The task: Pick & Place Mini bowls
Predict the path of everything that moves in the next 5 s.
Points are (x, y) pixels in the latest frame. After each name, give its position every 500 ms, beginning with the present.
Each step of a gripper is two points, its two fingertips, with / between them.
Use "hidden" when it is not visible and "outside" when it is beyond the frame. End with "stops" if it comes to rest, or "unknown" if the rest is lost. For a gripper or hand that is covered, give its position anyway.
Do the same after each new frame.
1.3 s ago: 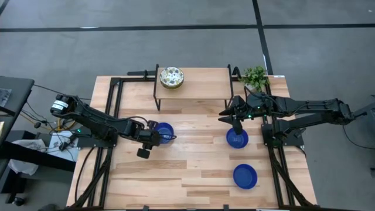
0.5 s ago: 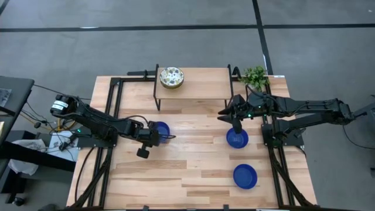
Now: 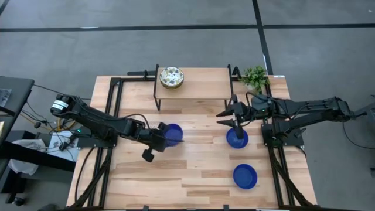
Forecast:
blue mini bowl: (172, 135) (172, 138) (173, 141) (173, 144) (172, 145) (172, 145) (172, 145) (172, 145) (172, 146) (174, 146) (176, 141)
robot's left gripper: (168, 146)/(168, 146) (175, 146)/(175, 146) (169, 153)/(169, 153) (166, 155)/(166, 155) (166, 156)/(166, 156) (166, 156)/(166, 156) (166, 156)/(166, 156) (166, 156)/(166, 156) (166, 156)/(166, 156) (167, 156)/(167, 156) (176, 147)/(173, 152)
robot's right gripper: (216, 122)/(216, 117) (211, 129)/(210, 124) (201, 129)/(199, 125) (192, 143)/(189, 140) (189, 149)/(185, 146) (186, 152)/(183, 149) (183, 151)/(179, 149) (184, 151)/(180, 149) (183, 150)/(180, 148) (184, 152)/(183, 151) (186, 150)/(186, 150)

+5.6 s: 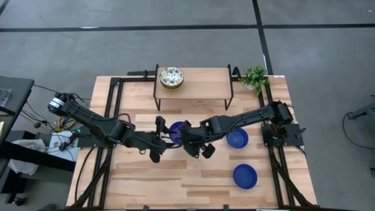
blue mini bowl: (180, 134) (187, 113) (194, 94) (203, 84) (204, 79) stops
robot's left gripper: (178, 133)/(176, 143) (160, 120)/(162, 132) (154, 131)/(155, 141) (153, 134)/(155, 143) (154, 135)/(155, 144) (154, 136)/(155, 145) stops
robot's right gripper: (189, 143)/(189, 143) (194, 128)/(194, 128) (201, 103)/(201, 103) (208, 92)/(208, 92) (207, 89)/(207, 89) (206, 90)/(206, 90) (207, 88)/(207, 88) (207, 88)/(207, 88) (207, 89)/(207, 87) (206, 89)/(206, 84) (207, 87)/(207, 81)

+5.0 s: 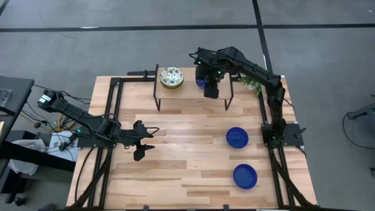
robot's left gripper: (154, 138)/(155, 147) (154, 137)/(155, 147) (150, 134)/(149, 143) (152, 138)/(149, 147) (154, 132)/(152, 140) stops
robot's right gripper: (207, 87)/(207, 81) (208, 90)/(209, 85) (212, 103)/(212, 98) (216, 118)/(216, 113) (225, 138)/(226, 132) (234, 147)/(234, 142) (235, 148)/(236, 143) (235, 150)/(235, 145) (233, 150)/(234, 145) stops

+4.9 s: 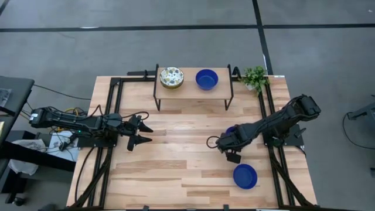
blue mini bowl: (236, 137) (222, 119) (212, 98) (206, 78) stops
robot's right gripper: (234, 147)/(234, 147) (225, 144)/(225, 144) (217, 110)/(217, 110) (210, 89)/(210, 89) (211, 85)/(211, 85) (210, 84)/(210, 84) (209, 86)/(209, 86) (209, 86)/(209, 86) (208, 86)/(208, 85) (208, 87)/(208, 85) (207, 83)/(207, 81)

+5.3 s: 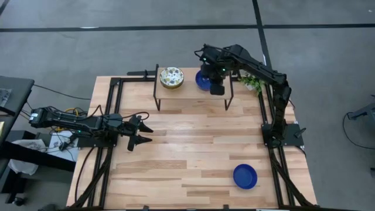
blue mini bowl: (245, 176) (245, 176) (245, 176) (245, 176) (245, 176) (245, 176) (245, 176) (245, 176) (245, 176) (236, 165) (226, 154)
robot's left gripper: (154, 132)/(152, 140) (154, 132)/(152, 140) (154, 133)/(152, 141) (152, 135)/(147, 144) (151, 138)/(146, 146) stops
robot's right gripper: (211, 83)/(211, 80) (209, 101)/(209, 98) (212, 127)/(212, 124) (225, 160)/(225, 157) (244, 188)/(243, 185) (245, 196)/(245, 192) (243, 193)/(243, 189) (241, 191)/(241, 187) (241, 189)/(242, 186) (241, 190)/(241, 190) (226, 179)/(226, 179)

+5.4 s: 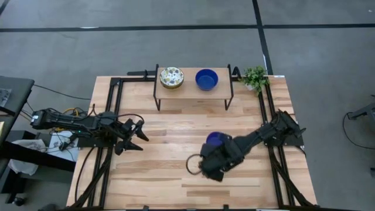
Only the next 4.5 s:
blue mini bowl: (217, 144) (207, 114) (207, 100) (206, 87) (207, 76) (207, 77) hidden hidden hidden (206, 78)
robot's left gripper: (149, 142)/(143, 150) (148, 133)/(143, 142) (149, 130)/(145, 139) stops
robot's right gripper: (215, 157)/(215, 157) (204, 127)/(204, 127) (203, 97)/(203, 97) (208, 85)/(208, 85) (208, 83)/(208, 83) (208, 84)/(208, 84) (206, 89)/(206, 89) (206, 89)/(206, 89) (205, 89)/(205, 85) (207, 86)/(208, 81)

